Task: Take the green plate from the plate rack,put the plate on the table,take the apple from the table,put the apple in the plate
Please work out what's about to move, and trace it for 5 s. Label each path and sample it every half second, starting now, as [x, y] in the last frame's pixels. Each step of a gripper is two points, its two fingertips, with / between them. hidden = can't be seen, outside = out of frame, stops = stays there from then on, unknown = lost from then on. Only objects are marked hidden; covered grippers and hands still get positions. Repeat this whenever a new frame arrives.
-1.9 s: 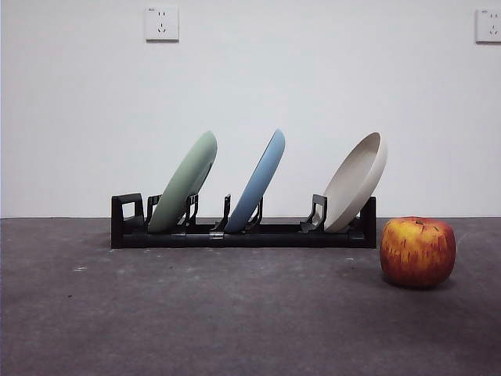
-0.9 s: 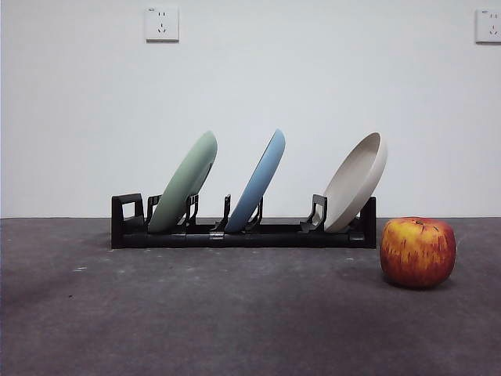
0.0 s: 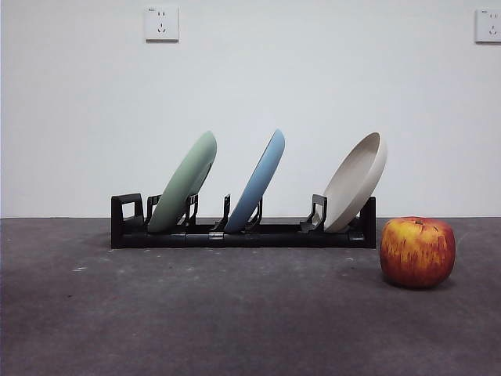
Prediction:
green plate: [183, 182] [183, 182] [183, 182] [183, 182] [183, 174] [188, 140] [164, 80] [168, 137] [185, 247] [210, 281] [210, 281]
left gripper: outside outside [169, 109]/[214, 94] [179, 150]/[224, 141] [194, 157]/[219, 157] [198, 111]/[212, 113] [183, 38]/[192, 42] [194, 117]/[202, 124] [194, 248]/[195, 276] [214, 253]/[225, 310] [207, 130]/[239, 154]

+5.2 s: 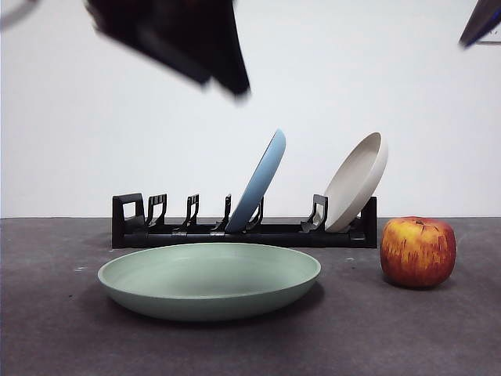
red-yellow apple: [417, 251] [417, 251] [417, 251] [403, 231] [323, 183] [253, 250] [248, 253] stops
left gripper: [205, 85]/[244, 97] outside outside outside outside [134, 6]/[141, 2] [133, 7]/[140, 3] [132, 9]/[139, 5] [124, 19]/[136, 10] [127, 20]/[148, 10] [134, 16]/[143, 13]
right gripper: [462, 45]/[499, 55] [383, 195]/[451, 202] [378, 260]/[449, 259] [368, 241]/[432, 241] [287, 189]/[351, 195] [216, 261]/[282, 257] [215, 245]/[286, 246] [232, 175]/[313, 189] [379, 34]/[456, 105] outside outside

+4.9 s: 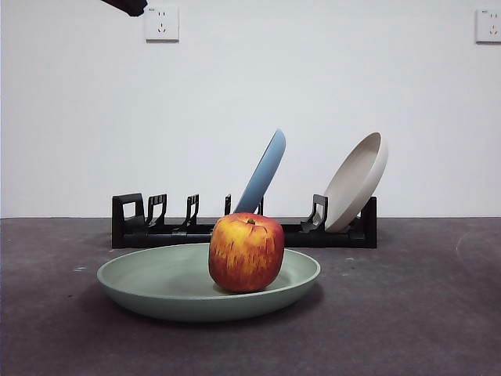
left gripper: [135, 16]/[143, 13] [134, 16]/[142, 13] [128, 2]/[135, 1] outside outside outside outside outside outside outside outside

